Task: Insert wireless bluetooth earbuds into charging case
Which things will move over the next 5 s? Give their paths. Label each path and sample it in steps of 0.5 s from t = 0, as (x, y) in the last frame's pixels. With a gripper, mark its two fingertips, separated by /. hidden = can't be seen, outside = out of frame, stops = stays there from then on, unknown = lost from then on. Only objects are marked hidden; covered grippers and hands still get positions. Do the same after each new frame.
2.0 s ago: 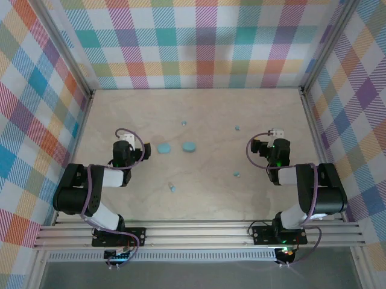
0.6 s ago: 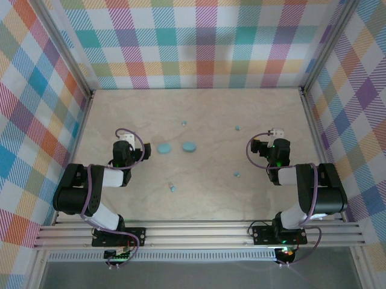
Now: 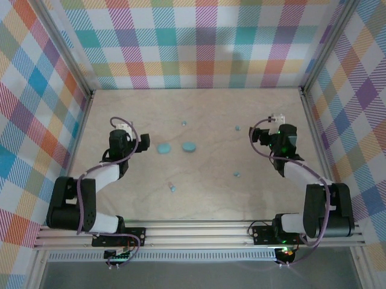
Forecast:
light blue charging case: (189, 147) (189, 147) (189, 147) (188, 148) (188, 148) (188, 148) (187, 148) (187, 148) (191, 147) (195, 146) (198, 145)
robot's left gripper: (124, 136)/(145, 136) (124, 152)/(144, 147) (146, 174)/(164, 170) (152, 177)/(170, 174) (155, 171)/(173, 170) (152, 170)/(172, 170) (150, 168)/(170, 168) (147, 169)/(167, 169) (147, 162)/(166, 163) (168, 150)/(181, 164) (184, 147)/(187, 164)
robot's right gripper: (257, 127)/(278, 126) (215, 140)/(229, 128) (195, 145)/(203, 132) (189, 153)/(193, 140) (190, 156)/(193, 142) (189, 155)/(192, 141) (189, 155)/(191, 141) (185, 154)/(187, 143) (190, 152)/(192, 144) (198, 147)/(199, 139) (199, 150)/(200, 140)

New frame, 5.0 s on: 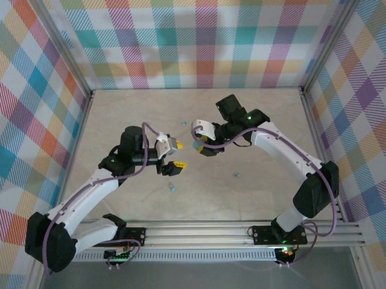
light blue charging case: (198, 144) (195, 152) (193, 154) hidden hidden (200, 166) hidden hidden hidden hidden (198, 157)
robot's left gripper: (183, 147)/(186, 165) (188, 147)/(190, 163) (188, 145)/(190, 159) (164, 154)/(174, 168) (157, 155)/(170, 164) (160, 154)/(174, 165) (157, 156)/(171, 166) (155, 156)/(170, 165) (155, 157)/(170, 166) (153, 151)/(168, 161) (172, 153)/(178, 173)
robot's right gripper: (200, 149)/(200, 140) (197, 157)/(196, 147) (195, 159)/(194, 149) (197, 166)/(197, 157) (196, 168)/(198, 155) (201, 166)/(204, 152) (192, 162)/(204, 155) (194, 170)/(207, 166) (197, 169)/(206, 165) (201, 167)/(207, 162) (203, 160)/(205, 152)

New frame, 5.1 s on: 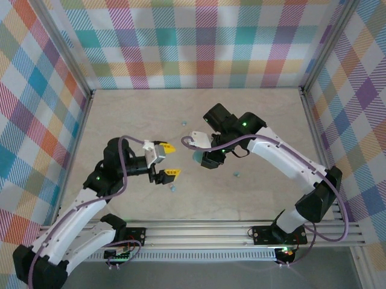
light blue charging case: (198, 157) (198, 160) (198, 162) (198, 162) (198, 162) (198, 161) (195, 158) (191, 153) (187, 148) stops
robot's left gripper: (175, 151)/(180, 171) (190, 154)/(192, 172) (195, 153)/(196, 170) (196, 154)/(197, 169) (196, 154)/(198, 169) (198, 159)/(198, 166) (192, 159)/(193, 165) (182, 152)/(184, 157) (183, 151)/(185, 155) (186, 149)/(188, 153) (186, 149)/(188, 153)
robot's right gripper: (204, 161)/(206, 152) (205, 165)/(205, 156) (204, 166)/(204, 157) (204, 165)/(204, 156) (204, 165)/(204, 156) (204, 164)/(204, 155) (203, 165)/(206, 141) (200, 152)/(212, 130) (194, 150)/(206, 131) (193, 152)/(203, 134) (194, 149)/(205, 131)

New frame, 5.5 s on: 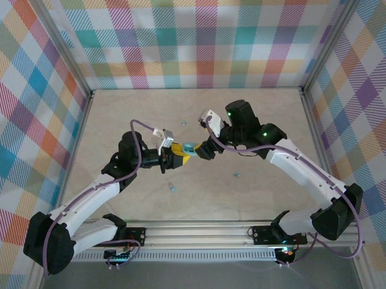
light blue charging case: (189, 148) (189, 146) (189, 144) (188, 143) (188, 141) (188, 140) (188, 137) stops
robot's left gripper: (187, 151)/(189, 155) (188, 153)/(189, 158) (186, 150)/(188, 154) (185, 147)/(187, 151) (184, 147)/(187, 151) (186, 145)/(189, 148) (186, 142)/(188, 146) stops
robot's right gripper: (197, 145)/(208, 127) (197, 141)/(209, 124) (204, 131)/(219, 116) (215, 123)/(232, 116) (224, 128)/(236, 123) (237, 123)/(245, 121) (237, 124)/(243, 122) (238, 126)/(244, 124) (238, 127)/(243, 126) (237, 128)/(243, 126) (235, 126)/(241, 124)

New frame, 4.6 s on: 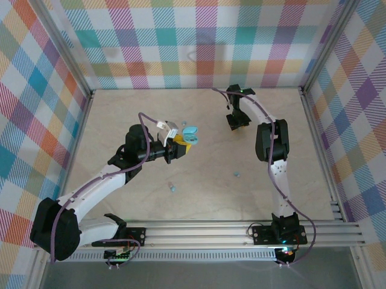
light blue charging case: (190, 135) (190, 135) (190, 135) (190, 135) (187, 138) (186, 141) (185, 143) (185, 142) (186, 139) stops
light blue earbud: (237, 128) (237, 128) (237, 128) (237, 128) (231, 133) (225, 133) (218, 131) (208, 136) (200, 142) (193, 143) (193, 143)
robot's left gripper: (187, 141)/(190, 145) (187, 141)/(190, 145) (187, 141)/(190, 145) (187, 141)/(190, 145) (184, 143)/(186, 148) (182, 147)/(185, 151) (182, 148)/(185, 152) (182, 147)/(185, 151) (183, 144)/(186, 149) stops
robot's right gripper: (237, 128)/(243, 125) (235, 126)/(241, 124) (235, 127)/(240, 125) (236, 127)/(240, 125) (230, 132)/(233, 131) (227, 133)/(228, 132) (219, 127)/(220, 127) (209, 131)/(211, 131) (200, 137)/(201, 137) (194, 137)/(196, 137) (194, 138)/(195, 137)

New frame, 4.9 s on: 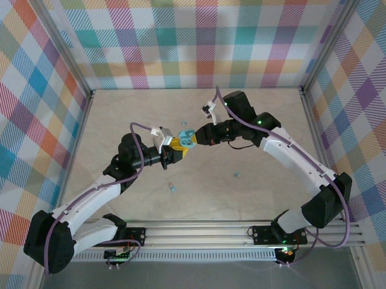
light blue charging case: (187, 139) (187, 139) (188, 140) (188, 140) (188, 140) (186, 140) (181, 141) (172, 145) (168, 149) stops
light blue earbud: (193, 143) (192, 143) (191, 144) (191, 145) (191, 145) (190, 145) (185, 145) (177, 148) (173, 152) stops
robot's left gripper: (184, 143)/(187, 148) (185, 144)/(187, 148) (185, 145)/(188, 149) (185, 145)/(188, 150) (185, 145)/(188, 150) (185, 144)/(187, 149) (179, 147)/(182, 151) (169, 151)/(173, 155) (166, 156)/(170, 160) stops
robot's right gripper: (194, 137)/(195, 137) (194, 138)/(195, 138) (193, 138)/(195, 138) (193, 138)/(194, 137) (192, 140)/(195, 138) (192, 138)/(197, 136) (200, 119)/(209, 115) (195, 116)/(204, 116) (188, 117)/(194, 117) (188, 115)/(195, 115) (180, 117)/(186, 118)

